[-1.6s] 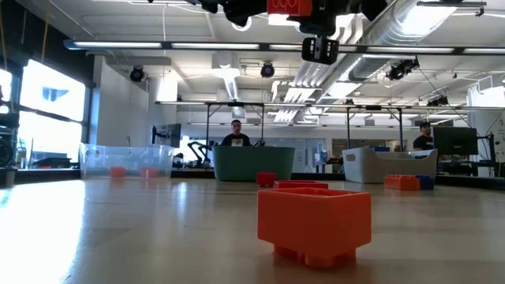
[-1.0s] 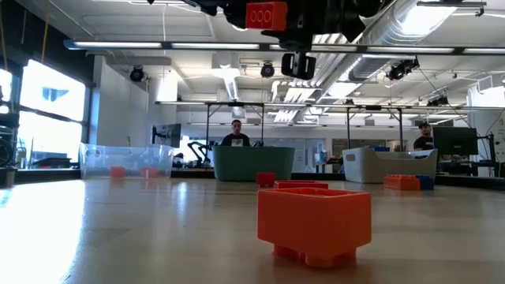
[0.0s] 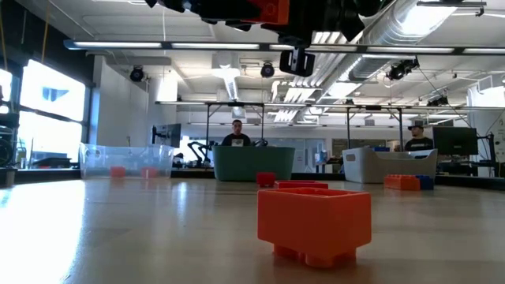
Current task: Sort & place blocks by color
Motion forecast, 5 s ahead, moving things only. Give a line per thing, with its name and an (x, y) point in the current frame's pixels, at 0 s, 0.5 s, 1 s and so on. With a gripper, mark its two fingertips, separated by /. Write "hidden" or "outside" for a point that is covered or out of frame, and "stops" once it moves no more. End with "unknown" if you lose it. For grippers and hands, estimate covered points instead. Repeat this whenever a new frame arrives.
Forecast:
orange block: (265, 9) (251, 43) (236, 76) (210, 105) (174, 124) (160, 128) (148, 137) (140, 165) (138, 170) stops
orange block: (118, 172) (118, 172) (118, 172) (118, 172) (118, 172) (118, 172) (115, 172) (102, 172) stops
robot's left gripper: (266, 21)/(261, 19) (262, 35)/(258, 34) (243, 73)/(240, 73) (208, 108)/(206, 110) (167, 121)/(167, 122) (148, 126)/(149, 127) (142, 126)/(146, 128) (144, 128)/(151, 129) stops
robot's right gripper: (266, 2)/(265, 22) (257, 4)/(258, 40) (250, 33)/(255, 64) (283, 105)/(299, 121) (307, 109)/(327, 126) (329, 93)/(357, 115) (400, 64)/(447, 90) (498, 40)/outside outside outside outside

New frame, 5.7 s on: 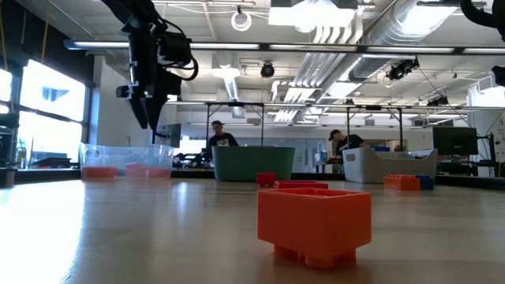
red block: hidden hidden hidden (306, 145) (256, 124) (263, 124) (277, 138) hidden hidden hidden hidden
robot's left gripper: (145, 127)/(153, 128) (146, 127)/(153, 128) (148, 127)/(155, 128) (153, 127)/(159, 127) (153, 127)/(159, 127) (153, 127)/(160, 127) (154, 127)/(161, 127) (154, 127)/(161, 127) (154, 127)/(161, 127) (159, 127)/(166, 126) (159, 127)/(166, 126)
robot's right gripper: outside outside (429, 165)/(464, 179) (278, 147)/(295, 155) (240, 119)/(249, 125) (261, 124)/(267, 126) (273, 140)/(280, 142) (276, 135)/(289, 139) (295, 130)/(310, 130) (348, 117)/(358, 107) (404, 125)/(416, 112)

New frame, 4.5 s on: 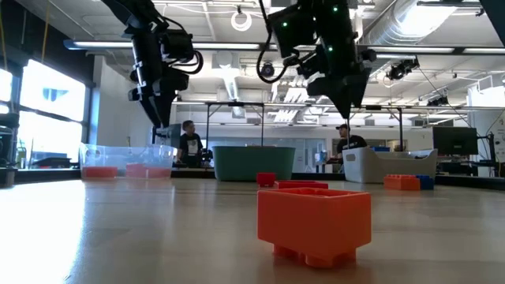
blue block: (421, 182) (421, 182) (421, 182) (421, 182) (421, 182) (421, 182) (419, 182) (416, 179) (401, 158) (376, 129) (377, 134)
robot's right gripper: (348, 117)/(358, 107) (404, 125)/(416, 112) (429, 126)/(455, 120) (411, 143)/(438, 142) (398, 154)/(424, 155) (399, 171)/(425, 171) (400, 187)/(424, 185) (404, 184)/(416, 183) (389, 162)/(400, 160) (360, 124)/(369, 122) (366, 140)/(374, 139)

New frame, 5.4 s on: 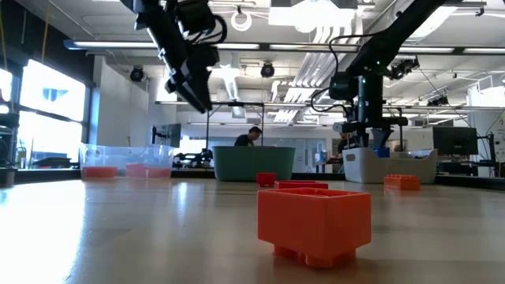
robot's left gripper: (204, 112)/(210, 110) (236, 90)/(240, 89) (257, 65)/(261, 62) (271, 96)/(272, 92) (275, 146)/(275, 146) (273, 157)/(273, 159) (273, 159)/(272, 160) (268, 178)/(267, 180) (268, 180)/(267, 183) (267, 150)/(267, 151) (244, 128)/(247, 128)
robot's right gripper: (366, 157)/(375, 156) (354, 150)/(371, 150) (345, 116)/(363, 118) (343, 111)/(360, 114) (342, 111)/(360, 114) (342, 111)/(360, 114) (342, 111)/(360, 114) (342, 111)/(360, 114) (343, 111)/(360, 114) (331, 108)/(349, 114) (342, 108)/(365, 114)

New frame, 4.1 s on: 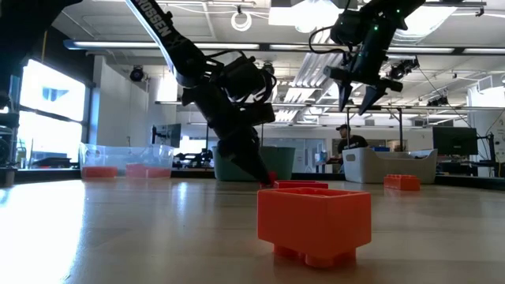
orange block: (402, 182) (402, 182) (402, 182) (402, 182) (402, 182) (402, 182) (402, 182) (402, 182) (402, 182) (385, 173) (320, 114)
robot's left gripper: (268, 180)/(267, 182) (264, 139)/(265, 140) (240, 132)/(243, 132) (241, 130)/(245, 131) (239, 131)/(246, 131) (235, 130)/(243, 132) (234, 129)/(242, 131) (235, 129)/(242, 131) (234, 129)/(242, 131) (238, 111)/(246, 111) (241, 87)/(242, 85)
robot's right gripper: (342, 111)/(359, 114) (329, 107)/(348, 114) (347, 109)/(371, 114) (371, 130)/(396, 128) (385, 138)/(407, 131) (394, 135)/(413, 126) (402, 160)/(424, 154) (380, 160)/(402, 159) (396, 186)/(421, 186) (395, 184)/(407, 185) (317, 116)/(325, 125)

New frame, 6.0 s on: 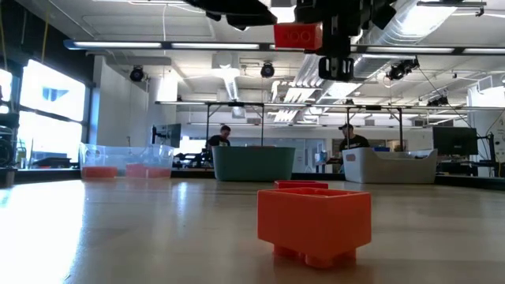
orange block: (297, 36) (283, 11) (280, 10) (278, 17) (269, 43) (233, 71) (169, 101) (144, 114) (141, 128) (132, 165) (131, 171)
robot's left gripper: (277, 24)/(266, 17) (280, 18)/(273, 10) (281, 10)/(277, 7) (279, 11)/(277, 10) (265, 43)/(261, 43) (235, 63)/(232, 65) (172, 93)/(171, 94) (144, 106)/(144, 107) (141, 121)/(141, 122) (145, 123)/(147, 125) (165, 115)/(168, 112)
robot's right gripper: (307, 28)/(308, 46) (289, 1)/(288, 20) (288, 3)/(287, 21) outside/(283, 30) (280, 20)/(283, 51) (283, 49)/(291, 74) (283, 54)/(291, 78) (281, 58)/(291, 81) (282, 50)/(293, 75) (297, 24)/(304, 56) (312, 7)/(314, 43)

